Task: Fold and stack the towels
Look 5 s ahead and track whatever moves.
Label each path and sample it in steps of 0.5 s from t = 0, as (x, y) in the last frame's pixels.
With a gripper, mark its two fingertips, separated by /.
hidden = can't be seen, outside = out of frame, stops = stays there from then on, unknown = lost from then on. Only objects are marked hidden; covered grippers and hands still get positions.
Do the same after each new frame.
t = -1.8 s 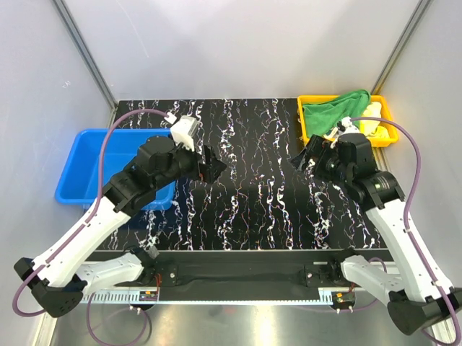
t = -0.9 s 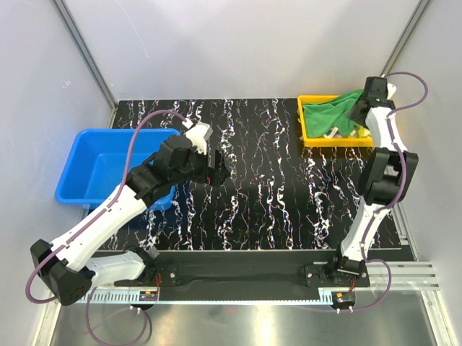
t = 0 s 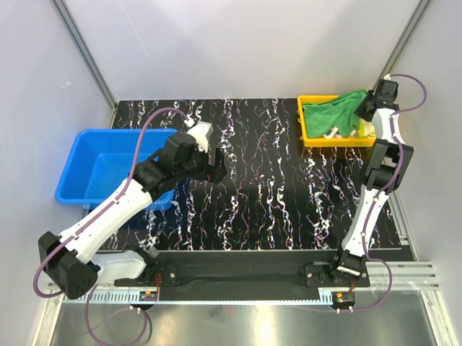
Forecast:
green towel: (332, 112) (331, 112) (307, 113) (277, 188) (274, 206) (276, 206) (276, 206) (280, 208) (281, 211) (274, 199) (263, 181)
robot's left gripper: (203, 165)/(226, 172) (201, 162)/(224, 169) (183, 140)/(208, 144) (188, 169)/(213, 172) (206, 172)/(229, 175) (208, 171)/(230, 174) (209, 169)/(231, 172) (189, 155)/(211, 154) (227, 171)/(245, 173) (258, 195)/(267, 197) (243, 157)/(243, 157)
robot's right gripper: (356, 113)/(359, 115) (355, 98)/(355, 98) (324, 77)/(324, 77) (292, 214)/(295, 217) (290, 163)/(295, 167) (269, 164)/(275, 166) (267, 166)/(267, 166) (279, 156)/(279, 156) (309, 207)/(309, 207) (301, 200)/(301, 200) (281, 145)/(281, 145)

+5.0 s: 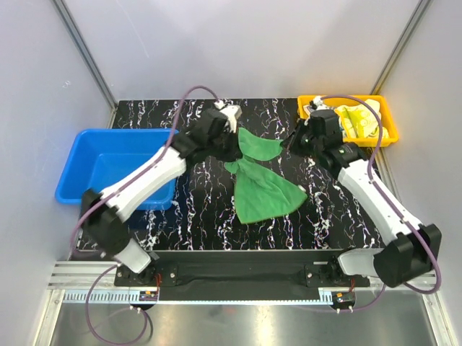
green towel: (262, 180) (253, 200) (253, 200) (253, 200) (253, 200) (253, 200) (253, 200) (253, 200) (253, 200) (251, 194) (247, 135)
robot's left gripper: (242, 157)/(242, 157) (224, 198)/(239, 200) (214, 184)/(227, 185) (219, 180)/(228, 180) (219, 187)/(226, 187) (220, 186)/(226, 186) (220, 186)/(226, 186) (222, 183)/(225, 183) (223, 183)/(226, 183) (224, 179)/(224, 179) (213, 108)/(213, 108)
robot's right gripper: (282, 145)/(282, 145) (294, 202)/(294, 202) (293, 200)/(293, 200) (290, 199)/(290, 199) (290, 198)/(290, 198) (290, 198)/(290, 198) (290, 198)/(290, 198) (289, 198)/(289, 198) (289, 198)/(289, 198) (291, 197)/(291, 197) (304, 114)/(304, 114)

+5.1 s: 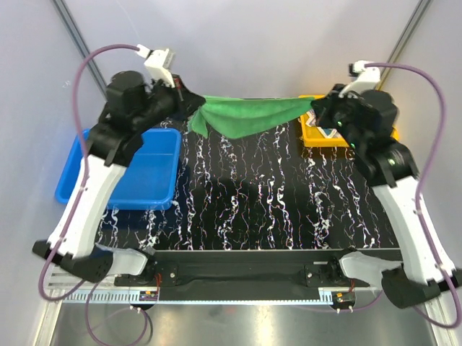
green towel: (246, 115) (255, 184) (258, 190) (258, 190) (254, 189) (251, 189) (250, 188) (249, 187) (250, 186) (246, 164) (240, 137)
robot's left gripper: (205, 99)/(205, 99) (223, 155)/(224, 155) (213, 174)/(224, 174) (213, 185)/(223, 186) (213, 180)/(213, 180) (198, 164)/(198, 164) (202, 163)/(202, 163) (201, 163)/(201, 163) (205, 161)/(205, 161) (195, 84)/(195, 84) (214, 66)/(214, 66)
robot's right gripper: (313, 102)/(313, 102) (306, 151)/(306, 151) (304, 172)/(304, 172) (304, 172)/(304, 172) (309, 147)/(311, 147) (256, 187)/(266, 188) (211, 216)/(217, 215) (208, 222)/(213, 219) (216, 218)/(216, 218) (268, 124)/(268, 124) (289, 87)/(289, 87)

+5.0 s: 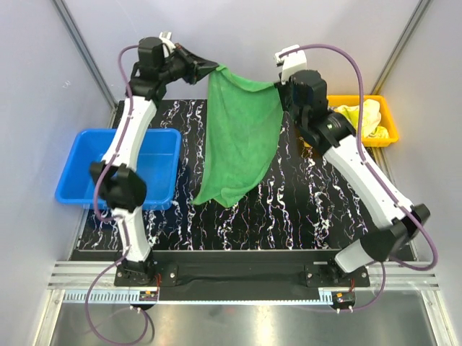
green towel: (240, 135) (250, 116) (260, 170) (256, 197) (242, 174) (243, 167) (243, 169) (243, 169) (243, 169) (244, 172) (245, 175)
robot's left gripper: (217, 63)/(217, 63) (213, 76)/(213, 76) (207, 145)/(207, 145) (211, 136)/(211, 136) (211, 105)/(211, 105) (215, 105)/(220, 100) (209, 125)/(222, 122) (199, 202)/(211, 201) (195, 209)/(206, 208) (189, 213)/(199, 212) (200, 212)/(211, 210)
robot's right gripper: (288, 87)/(288, 87) (297, 99)/(297, 99) (318, 170)/(318, 170) (325, 158)/(325, 158) (283, 118)/(283, 118) (287, 102)/(289, 102) (280, 120)/(288, 121) (255, 193)/(261, 194) (237, 207)/(243, 207) (268, 225)/(274, 226) (265, 222)/(270, 223)

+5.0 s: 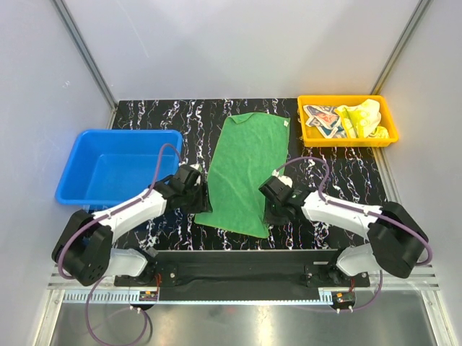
green towel: (245, 174) (245, 176) (245, 176) (245, 176) (244, 182) stops
robot's left gripper: (201, 211)/(211, 210) (189, 215)/(200, 214) (201, 204)/(211, 204) (204, 216)/(204, 216) (200, 226)/(200, 226) (211, 154)/(227, 154) (221, 127)/(231, 124) (230, 126)/(238, 123) (232, 125)/(237, 121) (230, 125)/(236, 121) (229, 128)/(235, 123)
robot's right gripper: (265, 222)/(270, 222) (278, 226)/(283, 227) (270, 222)/(271, 222) (272, 230)/(272, 230) (271, 238)/(272, 238) (274, 170)/(280, 171) (284, 118)/(290, 119) (287, 127)/(291, 127) stops

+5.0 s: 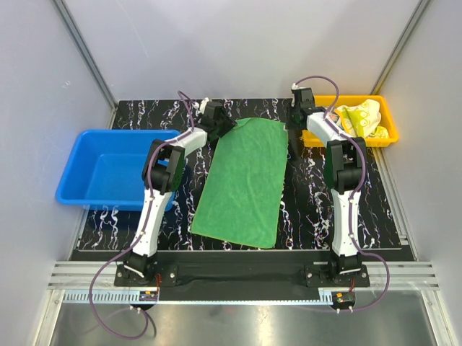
green towel: (243, 185) (243, 185) (243, 185) (243, 184) (243, 183) (244, 181) (243, 185) (242, 194) (241, 199) (240, 203) (240, 204)
robot's left gripper: (229, 128)/(235, 123) (231, 126)/(234, 123) (231, 127)/(235, 122) (233, 125)/(234, 124) (231, 122)/(231, 122) (226, 118)/(226, 118) (219, 122)/(219, 122) (208, 153)/(208, 153) (203, 183)/(203, 183) (201, 198)/(201, 198) (197, 211)/(202, 211)
robot's right gripper: (287, 127)/(292, 128) (289, 127)/(294, 127) (288, 127)/(293, 128) (286, 126)/(291, 127) (288, 125)/(288, 125) (290, 122)/(290, 122) (288, 124)/(288, 124) (276, 157)/(276, 157) (283, 187)/(283, 187) (282, 207)/(282, 207) (278, 222)/(282, 223)

